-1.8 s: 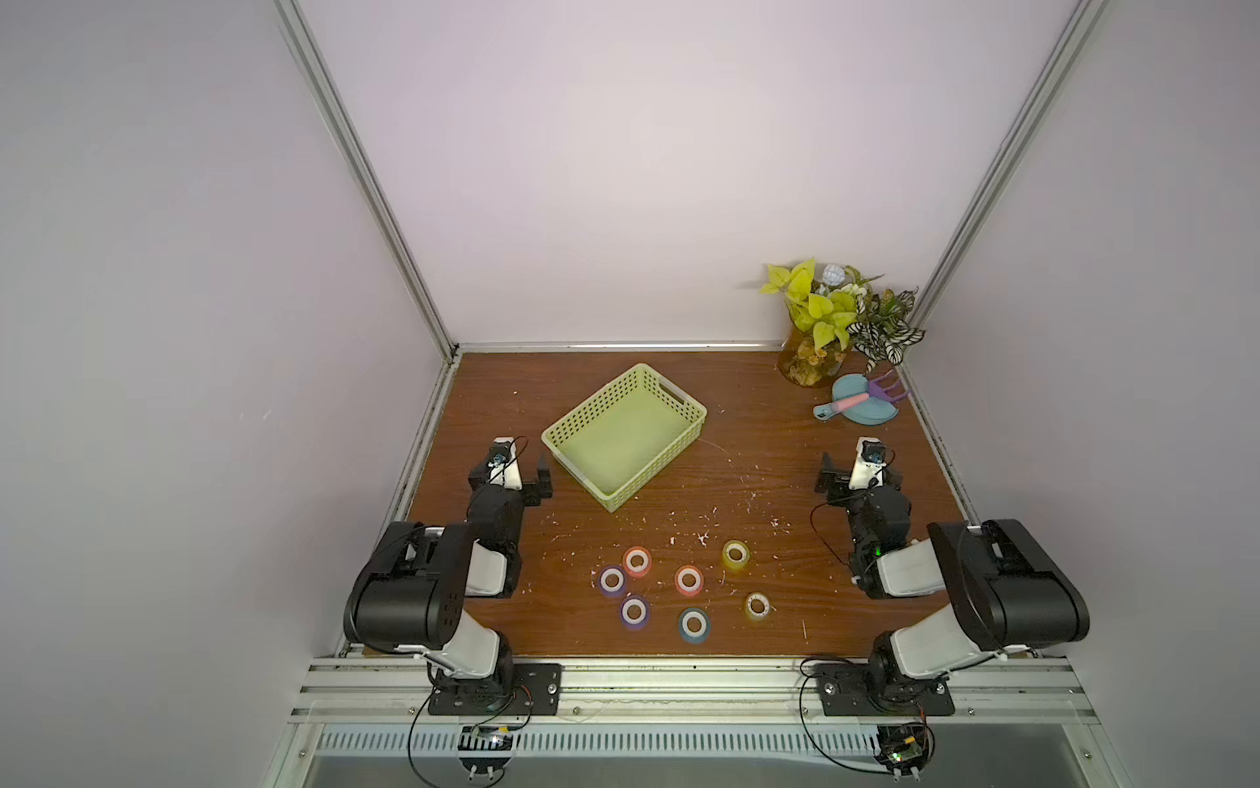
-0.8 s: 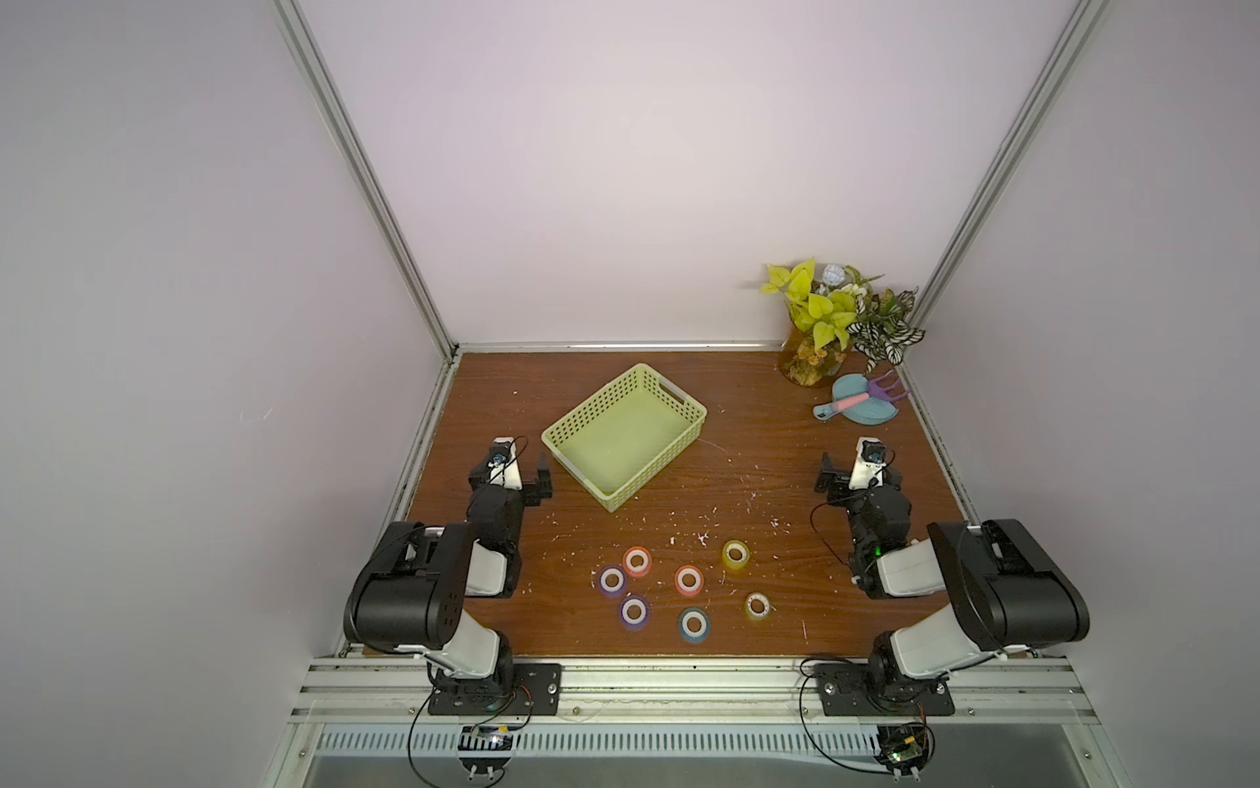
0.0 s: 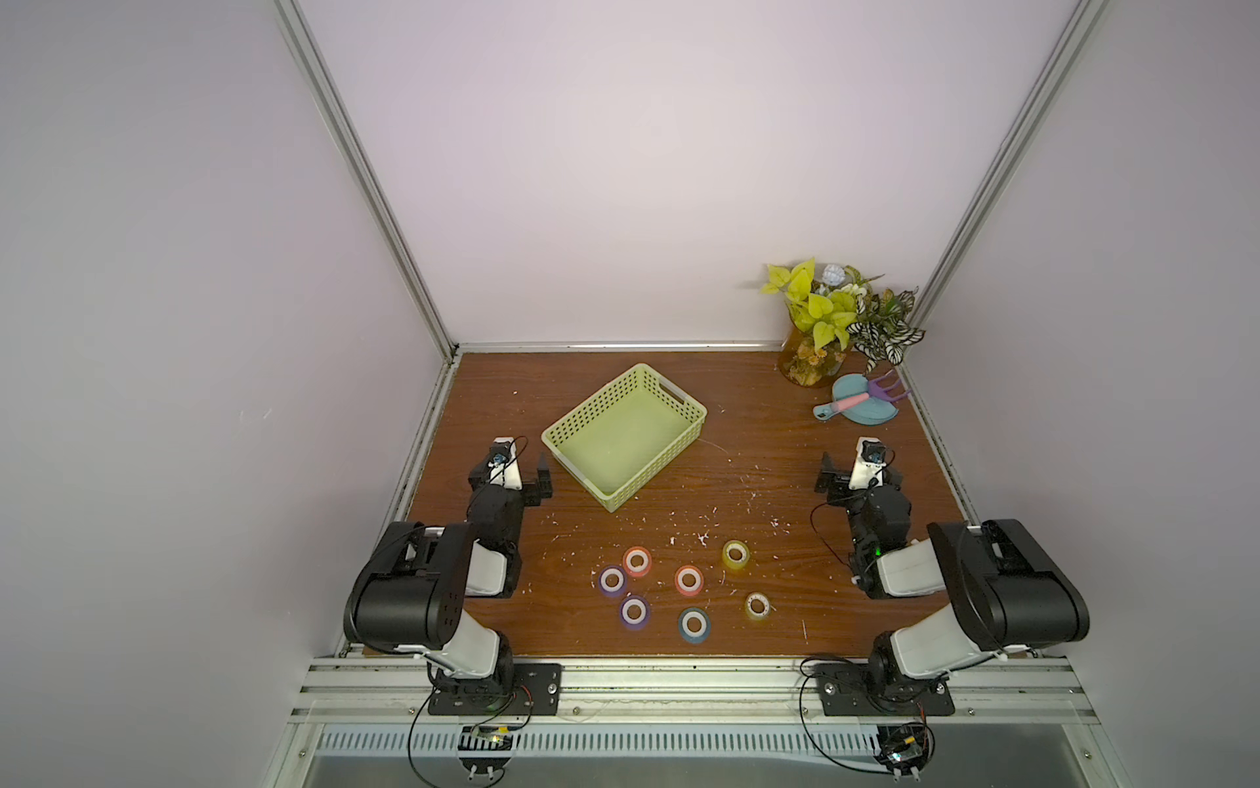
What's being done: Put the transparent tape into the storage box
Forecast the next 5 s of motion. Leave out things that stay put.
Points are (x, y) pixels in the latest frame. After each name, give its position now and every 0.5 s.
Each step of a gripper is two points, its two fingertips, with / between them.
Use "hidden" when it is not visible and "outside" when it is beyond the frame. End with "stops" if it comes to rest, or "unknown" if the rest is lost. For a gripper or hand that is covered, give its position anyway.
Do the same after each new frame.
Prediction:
green plastic basket: (624, 435) (624, 435) (624, 435) (624, 435) (626, 435) (626, 435) (645, 444) (661, 449) stops
robot's left gripper: (497, 456)/(544, 455) (472, 449)/(523, 441) (481, 445)/(522, 422) (533, 461)/(567, 440) (569, 463)/(592, 451) (567, 471)/(584, 463) (576, 464)/(581, 463) (590, 453)/(593, 452) (577, 452)/(610, 440) (542, 477)/(583, 464) (533, 493)/(577, 488)
robot's right gripper: (826, 454)/(874, 458) (851, 429)/(902, 442) (830, 428)/(874, 440) (796, 452)/(838, 460) (793, 461)/(835, 469) (792, 465)/(833, 472) (786, 471)/(826, 477) (771, 482)/(811, 484) (730, 516)/(769, 506) (723, 550)/(753, 537) (722, 563)/(747, 551)

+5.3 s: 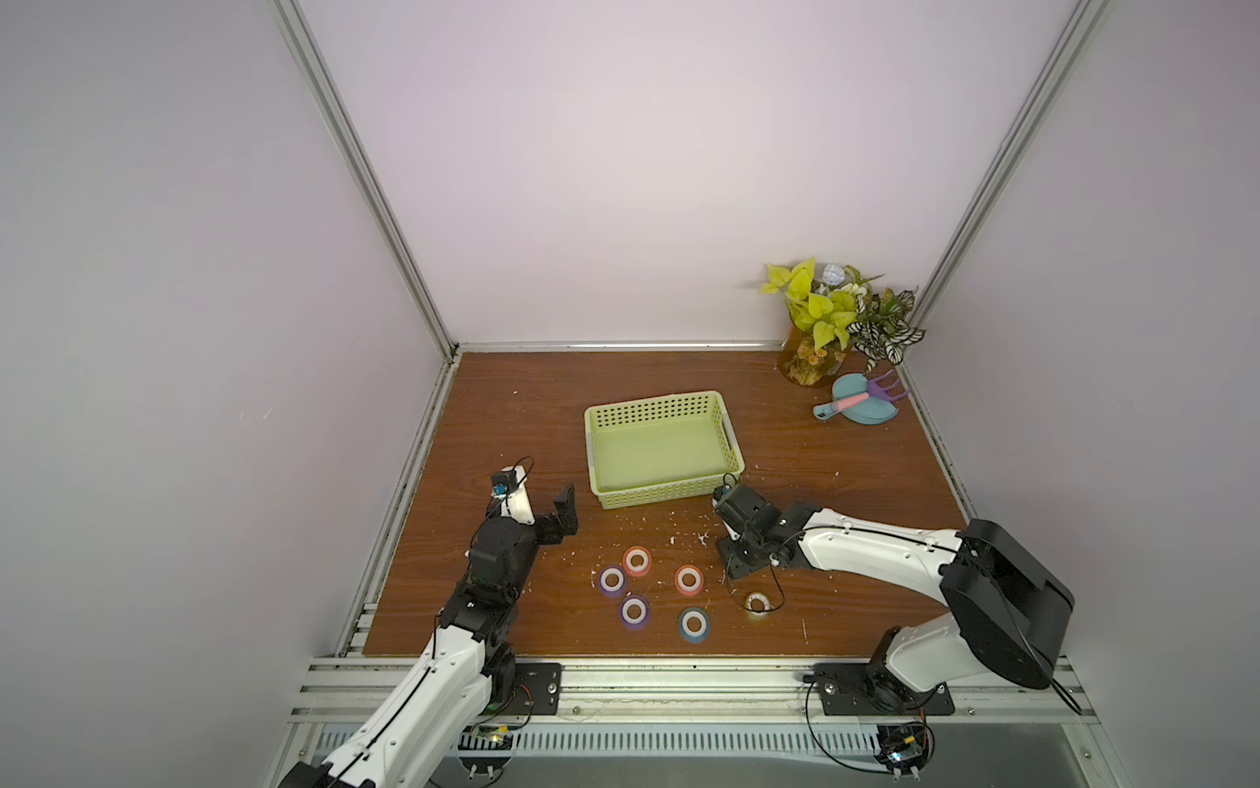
robot's right gripper: (723, 559)/(745, 550) (725, 550)/(746, 542) (716, 474)/(738, 468) (706, 444)/(726, 438) (700, 461)/(719, 453) (699, 468)/(718, 460) (694, 464)/(718, 453) (697, 453)/(734, 439) (733, 513)/(778, 500) (737, 579)/(780, 567) (730, 602)/(769, 590)

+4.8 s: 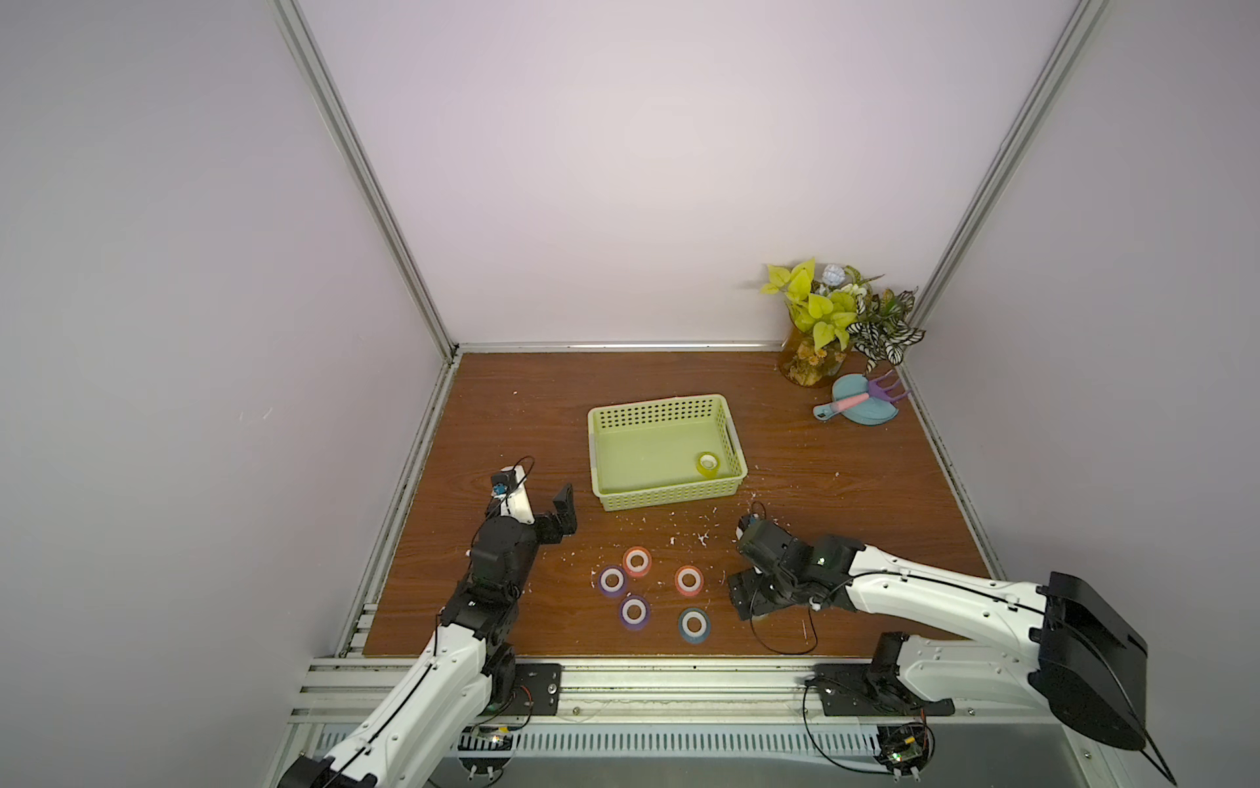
robot's right gripper: (731, 597)/(773, 585) (733, 606)/(769, 595) (742, 608)/(769, 600) (746, 609)/(769, 602) (744, 601)/(766, 594) (727, 529)/(749, 523) (724, 467)/(745, 461) (694, 432)/(713, 426) stops

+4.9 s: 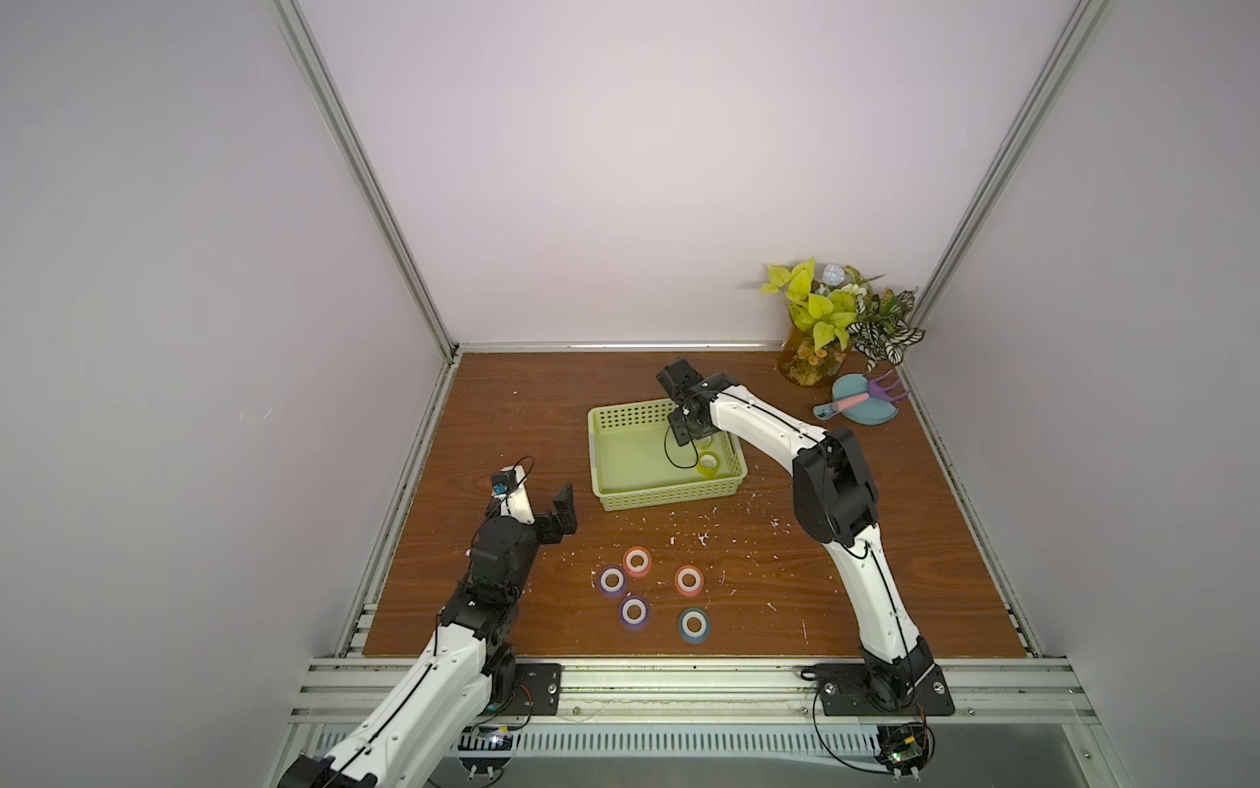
robot's left gripper: (524, 490)/(569, 485) (523, 490)/(568, 484) (529, 484)/(574, 477) (553, 503)/(597, 496) (582, 532)/(628, 533) (591, 558)/(635, 561) (597, 572)/(634, 576) (598, 581)/(632, 584) stops
robot's right gripper: (687, 431)/(711, 421) (690, 426)/(731, 412) (747, 461)/(793, 455) (762, 486)/(806, 481) (771, 472)/(815, 469) stops

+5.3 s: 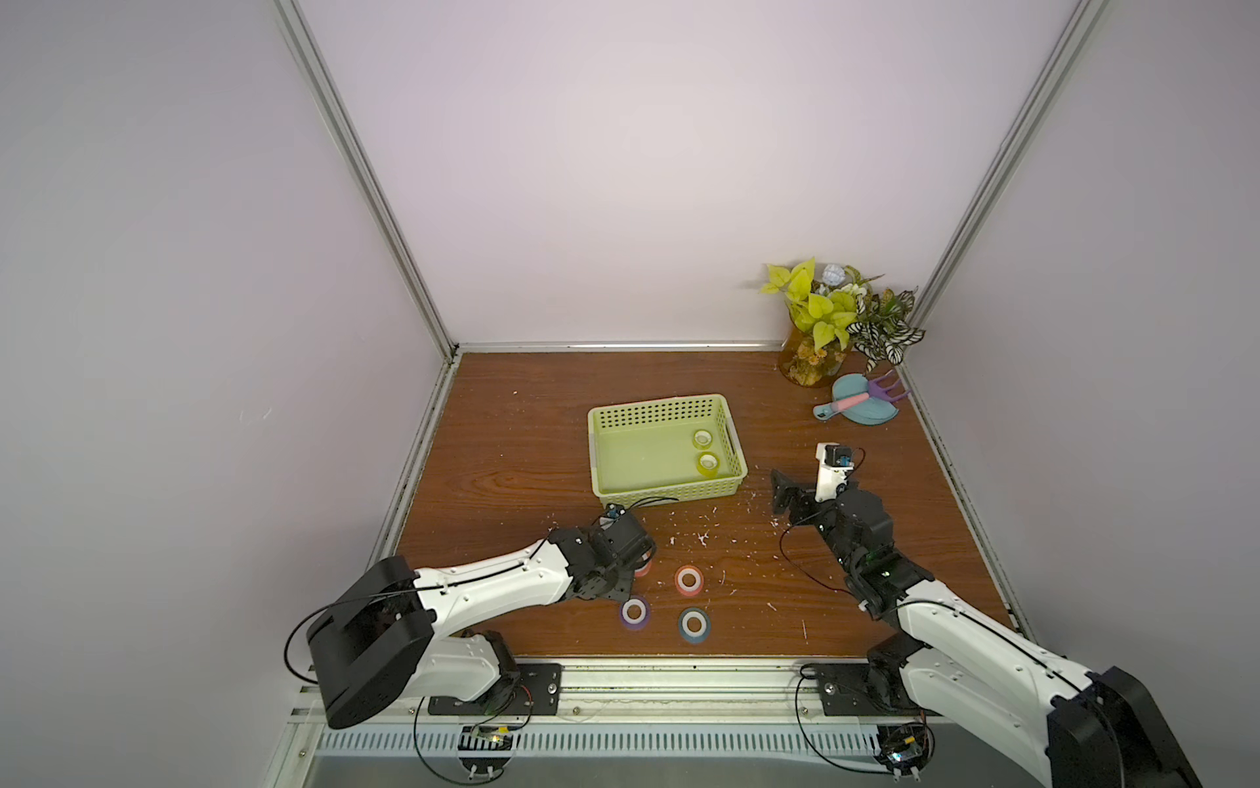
robot's left gripper: (602, 578)/(625, 581) (621, 536)/(645, 539) (629, 476)/(655, 480) (620, 464)/(643, 468) (620, 478)/(643, 483) (618, 476)/(647, 482) (609, 441)/(655, 447) (591, 473)/(639, 479) (607, 520)/(654, 530) (624, 561)/(669, 578) (618, 598)/(660, 615)

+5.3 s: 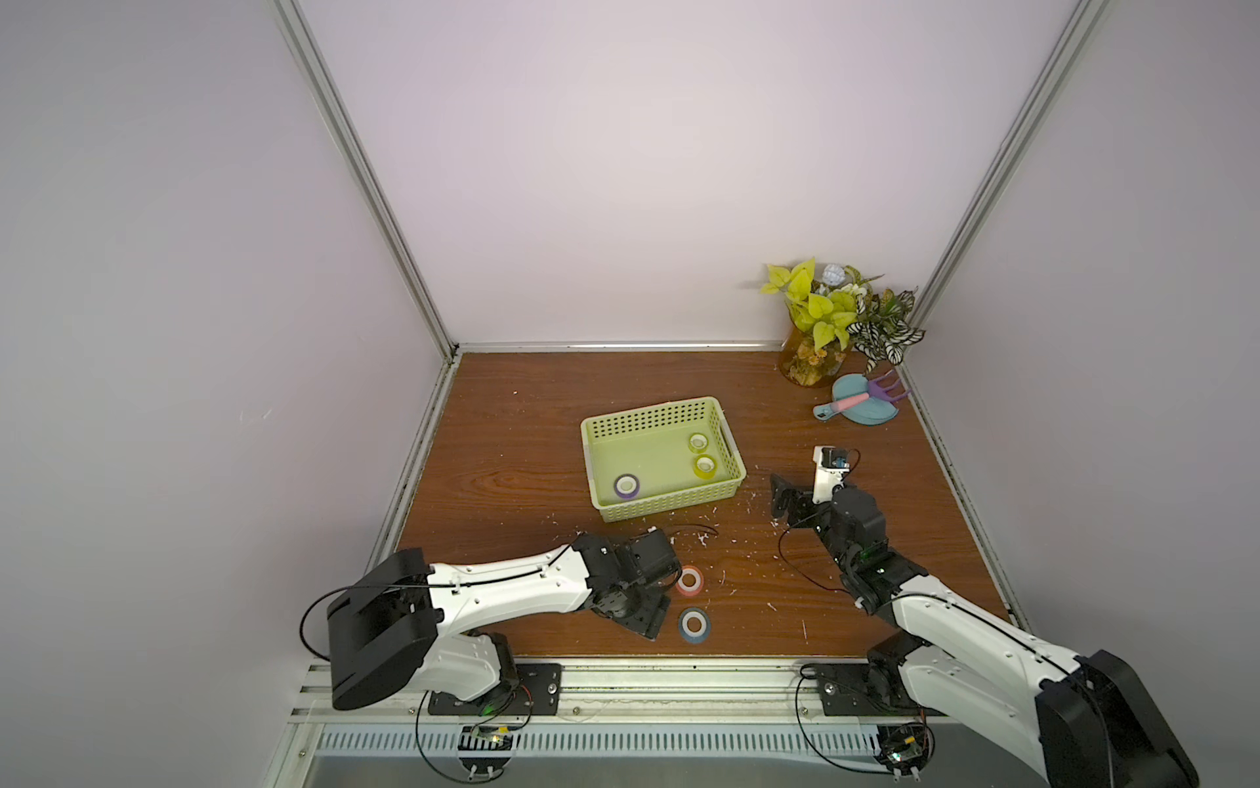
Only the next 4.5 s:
robot's left gripper: (620, 607)/(659, 623) (619, 613)/(655, 629) (623, 614)/(654, 629) (629, 615)/(653, 627) (643, 603)/(668, 616) (663, 549)/(689, 561) (649, 482)/(675, 491) (639, 458)/(663, 465) (645, 467)/(667, 474) (645, 472)/(668, 480)

